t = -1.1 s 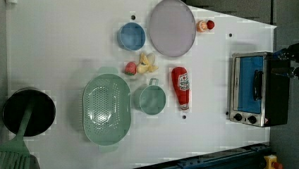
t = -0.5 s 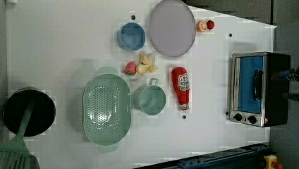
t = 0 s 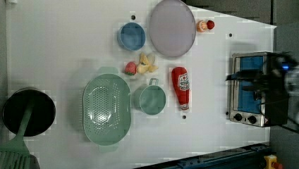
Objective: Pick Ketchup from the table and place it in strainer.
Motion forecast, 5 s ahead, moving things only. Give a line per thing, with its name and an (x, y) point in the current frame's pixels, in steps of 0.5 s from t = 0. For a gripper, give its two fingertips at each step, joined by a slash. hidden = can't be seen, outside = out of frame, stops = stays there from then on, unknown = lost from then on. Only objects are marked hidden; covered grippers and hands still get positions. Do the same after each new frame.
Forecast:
red ketchup bottle: (181, 86) (181, 86) (181, 86) (182, 85) (183, 82) (204, 79) (214, 78) (179, 88) (145, 97) (117, 105) (107, 105)
black robot gripper: (226, 78)/(242, 88) (203, 83)/(216, 88) (185, 85)/(194, 88) (180, 87)/(187, 89) (180, 88)/(186, 89) (199, 86)/(206, 88) (208, 86)/(216, 89) (172, 95)/(179, 99) (137, 104)/(143, 108) (109, 110)/(115, 114) (107, 105)/(114, 108)

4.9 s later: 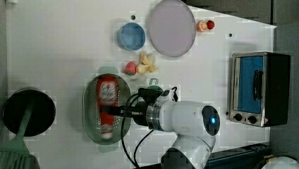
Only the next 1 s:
black robot gripper: (100, 109)/(108, 112) (126, 94)/(135, 97) (182, 76)/(194, 88)

